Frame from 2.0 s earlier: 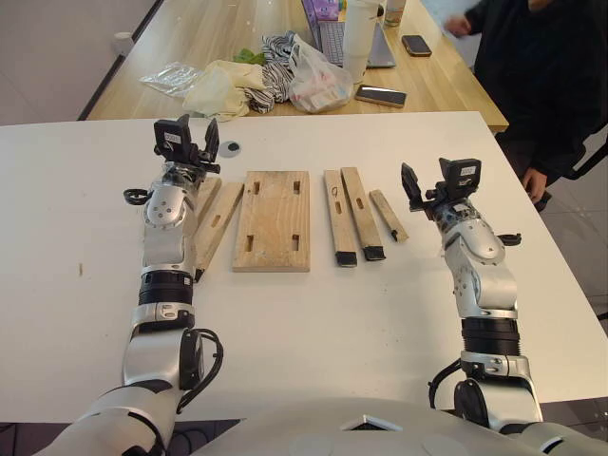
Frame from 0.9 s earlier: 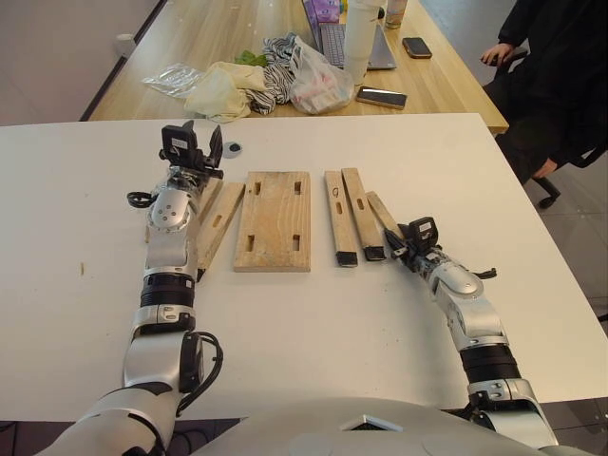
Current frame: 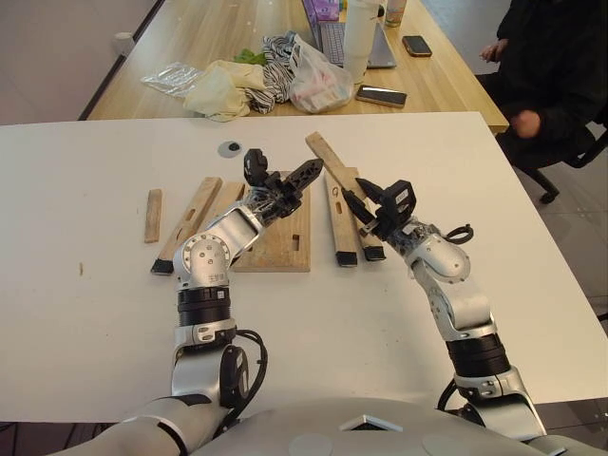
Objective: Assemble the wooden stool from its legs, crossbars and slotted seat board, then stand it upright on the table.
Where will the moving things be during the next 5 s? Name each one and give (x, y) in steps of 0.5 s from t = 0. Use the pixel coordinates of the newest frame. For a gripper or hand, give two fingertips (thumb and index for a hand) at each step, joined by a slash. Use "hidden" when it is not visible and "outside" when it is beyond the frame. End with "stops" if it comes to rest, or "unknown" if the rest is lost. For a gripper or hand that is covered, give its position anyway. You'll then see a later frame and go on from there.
short wooden crossbar with black tip: (337, 170) (313, 185) (312, 180) (241, 170) (198, 189) (187, 192) (187, 200) (195, 209) (198, 200) (202, 191) (198, 182)
slotted wooden leg with black tip: (213, 231) (213, 231) (213, 231) (213, 231) (211, 232) (207, 234) (206, 233) (207, 237) (210, 229) (213, 222) (213, 212)
left gripper: (312, 163)/(322, 160) (305, 152)/(316, 143) (304, 151)/(313, 146) (232, 142)/(240, 138) (190, 160)/(198, 160) (179, 162)/(186, 162) (180, 173)/(188, 173) (189, 183)/(199, 185) (188, 201)/(205, 203) (187, 218)/(212, 222) (190, 225)/(216, 232)
right gripper: (342, 191)/(356, 178) (321, 205)/(335, 193) (321, 203)/(335, 191) (325, 215)/(347, 197) (324, 219)/(344, 199) (325, 224)/(345, 207) (324, 227)/(344, 210) (321, 234)/(338, 215) (321, 232)/(339, 213) (321, 230)/(339, 212) (324, 226)/(344, 210)
human hand on the left: (495, 60)/(484, 58) (407, 38)/(400, 40) (421, 36)/(409, 39) (424, 41)/(409, 43) (421, 31)/(409, 35) (415, 33)/(403, 40) (416, 34)/(404, 40) (411, 47)/(398, 50) (414, 41)/(401, 46) (417, 35)/(404, 42) (419, 33)/(407, 39)
human hand on the right: (513, 120)/(513, 131) outside (450, 38)/(454, 32) (447, 34)/(454, 27) (447, 33)/(454, 26) (425, 40)/(418, 52) (424, 38)/(417, 50) (420, 46)/(412, 57) (418, 43)/(410, 53) (417, 40)/(408, 48) (418, 39)/(409, 46)

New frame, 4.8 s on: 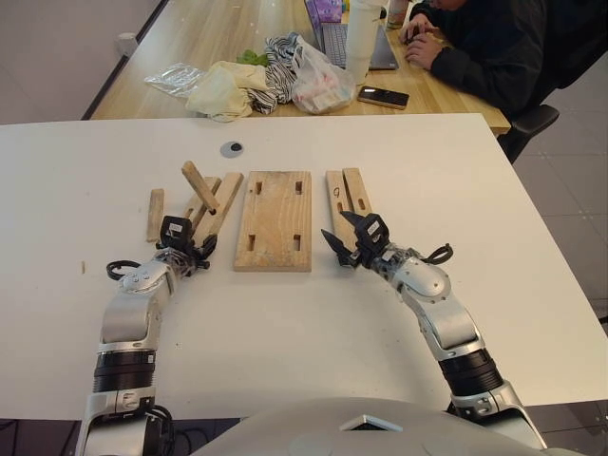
slotted wooden seat board: (274, 220) (274, 220) (274, 220) (274, 220) (274, 220) (274, 220) (274, 220) (274, 220) (282, 213) (291, 211) (301, 211)
short wooden crossbar with black tip: (200, 187) (194, 175) (241, 108) (256, 110) (271, 111) (278, 112) (288, 149) (271, 164) (288, 171) (293, 183) (295, 197)
slotted wooden leg with black tip: (213, 219) (213, 202) (291, 120) (306, 121) (322, 123) (332, 123) (332, 155) (317, 172) (334, 181) (341, 187) (345, 191)
left gripper: (188, 228)/(216, 235) (194, 221)/(216, 227) (273, 163)/(283, 162) (283, 168)/(294, 167) (294, 173)/(305, 172) (298, 177)/(311, 176) (244, 190)/(253, 195) (238, 180)/(249, 184) (239, 184)/(250, 184) stops
right gripper: (321, 229)/(340, 212) (328, 222)/(349, 206) (340, 124)/(351, 124) (327, 120)/(340, 120) (315, 116)/(328, 115) (307, 113)/(321, 112) (308, 158)/(322, 154) (292, 176)/(304, 166) (308, 195)/(319, 177) (316, 206)/(323, 184) (322, 216)/(325, 191)

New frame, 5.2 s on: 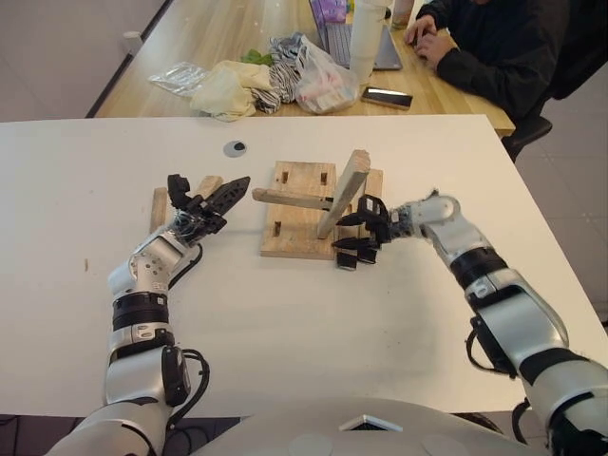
wooden leg with circle mark: (349, 219) (348, 217) (347, 218) (357, 218) (369, 215) (370, 177) (362, 118) (355, 59) (330, 63) (310, 47) (260, 119)
slotted wooden leg with black tip: (371, 216) (368, 214) (368, 216) (377, 214) (403, 206) (418, 200) stops
left gripper: (240, 180)/(251, 177) (237, 204)/(259, 205) (237, 208)/(261, 223) (219, 183)/(246, 196) (212, 173)/(239, 186) (235, 140)/(260, 152) (274, 85)/(294, 94) (312, 30)/(328, 37) (320, 19)/(334, 18) (300, 6)/(314, 5) (265, 99)/(274, 104)
right gripper: (332, 244)/(336, 223) (360, 214)/(376, 182) (332, 231)/(357, 213) (349, 234)/(370, 218) (366, 238)/(388, 221) (370, 208)/(394, 192) (367, 155)/(389, 140) (364, 102)/(385, 89) (344, 109)/(364, 94) (384, 71)/(400, 64) (433, 87)/(447, 86)

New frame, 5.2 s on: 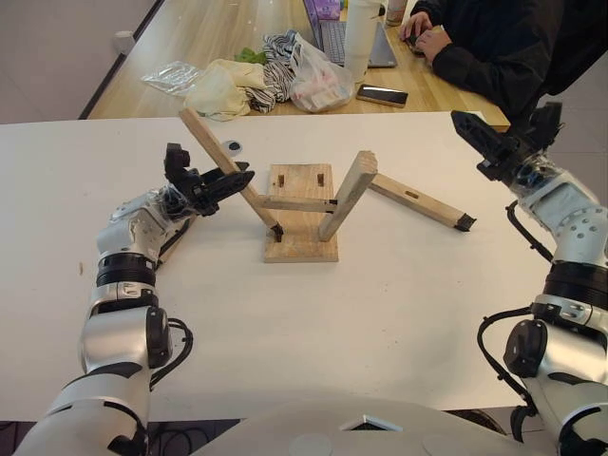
slotted wooden seat board: (301, 213) (300, 211) (299, 207) (305, 204) (316, 199) (325, 197) (324, 196) (317, 196) (319, 225) (341, 285) (333, 287)
short wooden crossbar with black tip: (296, 203) (296, 200) (296, 194) (308, 187) (323, 183) (334, 182) (337, 180) (334, 179) (361, 198) (399, 221) (389, 218)
slotted wooden leg with black tip: (350, 195) (348, 192) (347, 187) (358, 178) (370, 170) (380, 167) (383, 164) (378, 160) (394, 169) (373, 180) (359, 180)
wooden leg with circle mark: (232, 173) (235, 180) (240, 183) (259, 180) (279, 179) (294, 177) (298, 177) (292, 178) (340, 220) (447, 237) (435, 231)
black smartphone: (417, 44) (416, 46) (415, 45) (416, 45) (419, 53) (428, 54) (428, 50) (417, 44) (415, 43) (422, 43) (409, 48)
left gripper: (249, 164)/(255, 173) (257, 175)/(262, 192) (262, 183)/(267, 207) (276, 180)/(284, 203) (293, 179)/(302, 199) (302, 181)/(312, 201) (297, 177)/(307, 193) (283, 167)/(293, 177) (327, 196)/(333, 223) (320, 216)/(334, 245) (281, 239)/(291, 265)
right gripper: (451, 112)/(465, 113) (447, 117)/(461, 118) (446, 125)/(459, 126) (390, 83)/(424, 67) (323, 117)/(349, 95) (323, 171)/(331, 156) (365, 107)/(392, 97) (424, 0)/(485, 0) (375, 238)/(397, 217) (409, 220)/(426, 196) (392, 296)/(409, 272)
human hand on the left: (418, 32)/(405, 38) (417, 35)/(404, 41) (416, 34)/(403, 40) (417, 39)/(405, 44) (418, 45)/(406, 50) (428, 47)/(416, 53) (427, 43)/(415, 49) (414, 35)/(404, 40) (415, 33)/(402, 39) (421, 33)/(409, 40) (409, 39)/(396, 45)
human hand on the right: (425, 33)/(415, 43) (424, 36)/(415, 46) (420, 36)/(410, 45) (421, 41)/(411, 48) (422, 47)/(412, 54) (430, 50)/(419, 58) (430, 46)/(419, 54) (419, 38)/(409, 46) (418, 35)/(408, 45) (427, 35)/(417, 45) (413, 40)/(403, 49)

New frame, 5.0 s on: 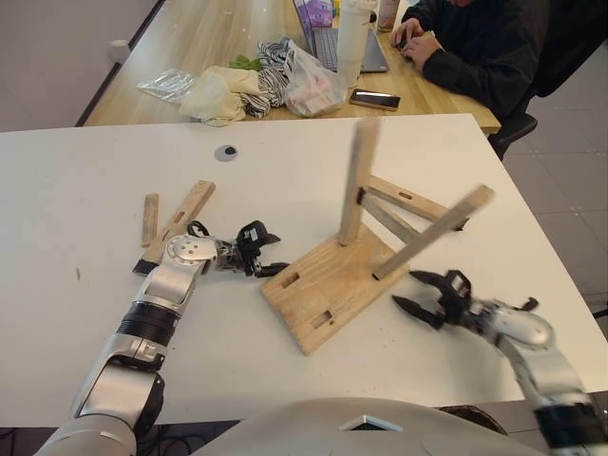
slotted wooden seat board: (333, 287) (335, 267) stops
short wooden crossbar with black tip: (389, 218) (310, 183) stops
short plain wooden crossbar: (153, 216) (153, 216) (153, 216) (155, 215) (265, 62) (351, 49) (405, 76) (453, 101) (425, 170) (409, 172) (406, 171)
slotted wooden leg with black tip: (359, 180) (265, 186) stops
wooden leg with circle mark: (435, 231) (348, 160) stops
slotted wooden leg with black tip: (419, 200) (419, 200) (419, 200) (419, 200) (419, 200) (419, 200) (419, 200) (419, 200) (413, 200) (398, 202) (394, 203)
left gripper: (281, 239)/(291, 265) (238, 205)/(257, 226) (143, 209)/(165, 208) (145, 213)/(163, 213) (261, 43)/(290, 43) (355, 21)/(375, 46) (346, 16)/(372, 49) (314, 2)/(352, 38) (313, 0)/(355, 33) (311, 0)/(352, 33) (310, 0)/(349, 36)
right gripper: (392, 296)/(409, 272) (399, 217)/(427, 199) (401, 217)/(430, 200) (400, 219)/(428, 203) (410, 48)/(439, 41) (394, 1)/(419, 0) (420, 31)/(444, 29) (458, 71)/(481, 65) (420, 147)/(437, 145) (406, 148)/(423, 146) (400, 148)/(418, 146)

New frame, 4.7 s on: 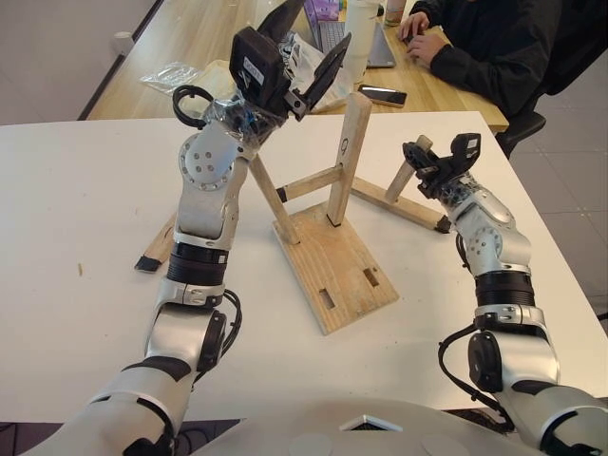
short plain wooden crossbar: (408, 169) (405, 172) (411, 184) (401, 207) (409, 208) (413, 204) (414, 205) (419, 200) (464, 85) (466, 18) (451, 27)
slotted wooden leg with black tip: (395, 203) (393, 203) (409, 213) (400, 235) (404, 236) (403, 234) (403, 234) (407, 228) (428, 124) (413, 71) (382, 87)
left gripper: (310, 0)/(350, 33) (310, 0)/(349, 38) (312, 0)/(351, 40) (309, 1)/(348, 39) (312, 5)/(351, 43) (309, 2)/(349, 39) (302, 0)/(343, 34) (294, 0)/(337, 33) (328, 64)/(365, 82) (360, 82)/(384, 82) (379, 46)/(394, 41)
right gripper: (404, 144)/(422, 143) (398, 150)/(415, 147) (400, 168)/(407, 161) (388, 192)/(393, 185) (397, 193)/(404, 186) (400, 214)/(409, 206) (404, 237)/(415, 225) (412, 247)/(427, 231) (431, 160)/(456, 143) (420, 119)/(446, 100) (397, 140)/(422, 121)
human hand on the right: (418, 37)/(408, 47) (417, 38)/(406, 47) (423, 36)/(413, 47) (422, 35)/(412, 47) (417, 43)/(406, 50) (418, 39)/(407, 48) (420, 36)/(410, 46) (419, 36)/(409, 45) outside (427, 47)/(420, 57) outside

